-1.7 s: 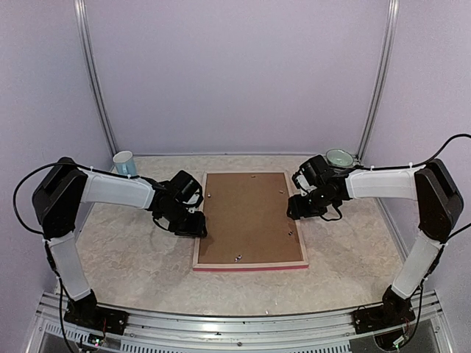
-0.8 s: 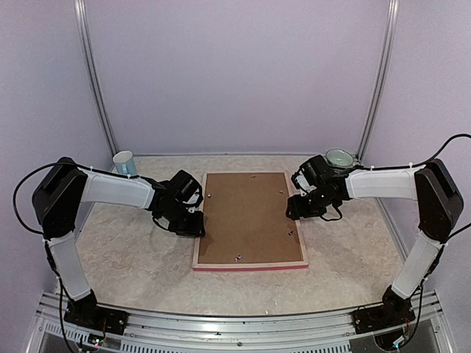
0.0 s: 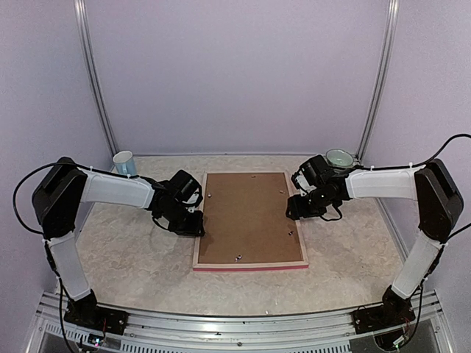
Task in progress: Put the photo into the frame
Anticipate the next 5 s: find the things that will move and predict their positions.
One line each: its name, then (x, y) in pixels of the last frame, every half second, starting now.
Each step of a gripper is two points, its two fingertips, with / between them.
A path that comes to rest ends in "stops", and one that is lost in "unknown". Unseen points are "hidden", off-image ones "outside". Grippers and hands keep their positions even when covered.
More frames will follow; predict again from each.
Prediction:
robot's left gripper: (197, 234)/(203, 234) (197, 234)/(202, 234) (194, 233)/(202, 233) (182, 223)/(199, 223) (165, 203)/(191, 201) (169, 209)/(195, 207) (171, 211)/(196, 206) (165, 204)/(190, 199) (172, 186)/(197, 182) (161, 219)/(187, 217) (177, 187)/(201, 181)
robot's right gripper: (287, 215)/(302, 213) (287, 215)/(302, 213) (286, 215)/(302, 213) (286, 215)/(302, 212) (288, 223)/(306, 220) (290, 223)/(307, 221) (287, 211)/(306, 209) (287, 206)/(310, 201) (296, 201)/(320, 199) (290, 198)/(313, 196) (289, 198)/(312, 194)

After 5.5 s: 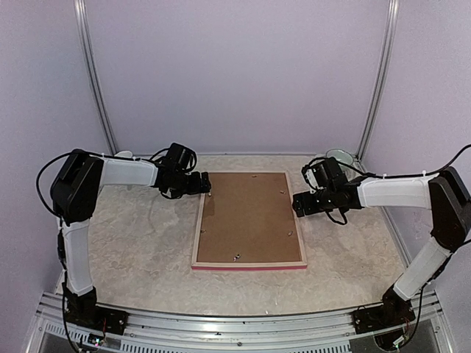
robot's left gripper: (187, 191)/(210, 187) (189, 202)/(213, 199) (193, 208)/(218, 205) (193, 208)/(217, 206) (192, 210)/(217, 207) (192, 210)/(216, 207) (191, 210)/(215, 207) (190, 210)/(214, 206) (187, 210)/(211, 206) stops
robot's right gripper: (294, 206)/(317, 201) (292, 219)/(314, 214) (288, 226)/(309, 220) (287, 231)/(307, 225) (288, 232)/(306, 227) (288, 232)/(305, 226) (285, 231)/(301, 226) (285, 232)/(301, 226) (287, 233)/(302, 228) stops

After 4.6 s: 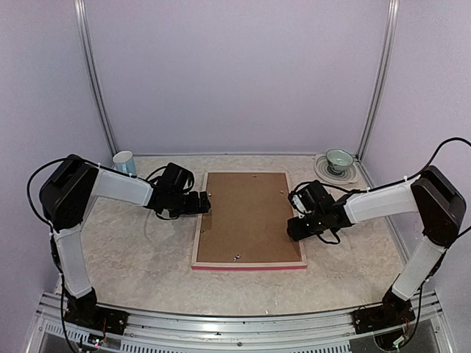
robot's left gripper: (185, 210)/(209, 206) (184, 210)/(208, 205) (182, 209)/(206, 205) (181, 209)/(205, 205) (181, 210)/(204, 205) (181, 210)/(204, 205) (179, 200)/(203, 195) (176, 223)/(203, 223) (177, 231)/(201, 233) (182, 233)/(200, 234) (187, 232)/(200, 233)
robot's right gripper: (289, 233)/(301, 229) (290, 233)/(302, 229) (293, 234)/(304, 231) (294, 234)/(304, 231) (296, 233)/(303, 231) (295, 236)/(311, 230) (295, 229)/(314, 223) (293, 226)/(312, 220) (292, 229)/(311, 223) (292, 231)/(310, 226) (293, 233)/(306, 229)

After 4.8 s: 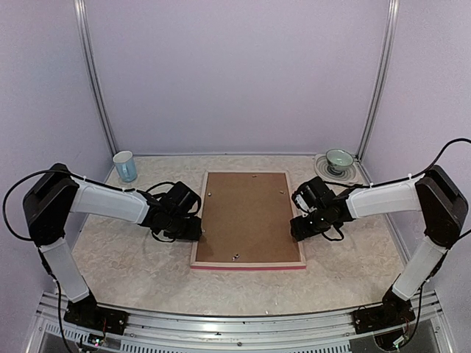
robot's left gripper: (185, 232)/(200, 233) (188, 231)/(199, 232) (191, 231)/(199, 231) (194, 229)/(197, 229) (185, 229)/(198, 228) (177, 201)/(201, 197) (185, 194)/(206, 190) (192, 194)/(209, 191) (194, 194)/(209, 191) stops
robot's right gripper: (292, 233)/(308, 228) (292, 233)/(304, 230) (293, 234)/(303, 231) (292, 234)/(302, 231) (291, 235)/(305, 231) (287, 230)/(310, 224) (291, 219)/(315, 215) stops

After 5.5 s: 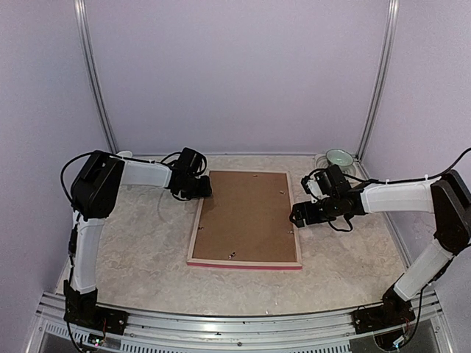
robot's left gripper: (200, 193)/(211, 192) (202, 193)/(208, 192) (203, 192)/(208, 192) (203, 192)/(207, 191) (200, 195)/(208, 193) (201, 194)/(208, 193) (202, 193)/(206, 193) (202, 193)/(205, 193) (197, 200)/(200, 199) stops
robot's right gripper: (291, 218)/(314, 214) (291, 218)/(314, 214) (291, 218)/(314, 214) (291, 218)/(314, 214) (291, 218)/(314, 214) (293, 221)/(316, 217) (288, 216)/(308, 213) (291, 215)/(301, 213) (289, 216)/(293, 216) stops

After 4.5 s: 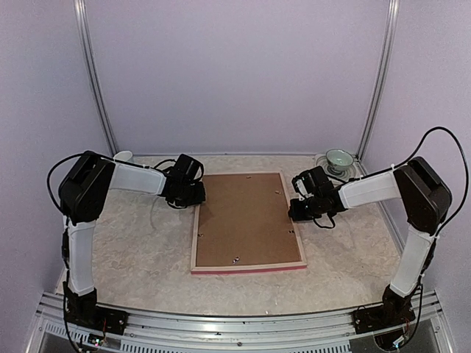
robot's left gripper: (197, 199)/(200, 199) (195, 199)/(200, 197) (194, 199)/(199, 197) (194, 199)/(199, 197) (191, 203)/(200, 201) (187, 202)/(206, 197) (180, 195)/(204, 188) (174, 194)/(199, 187) (172, 192)/(197, 186) (172, 205)/(195, 199) (171, 205)/(193, 199)
robot's right gripper: (289, 214)/(292, 214) (289, 214)/(292, 214) (288, 214)/(291, 213) (288, 214)/(291, 213) (286, 214)/(289, 214) (285, 215)/(288, 214) (285, 217)/(289, 216) (275, 212)/(296, 208) (279, 182)/(301, 180) (272, 182)/(292, 180) (268, 191)/(284, 187)

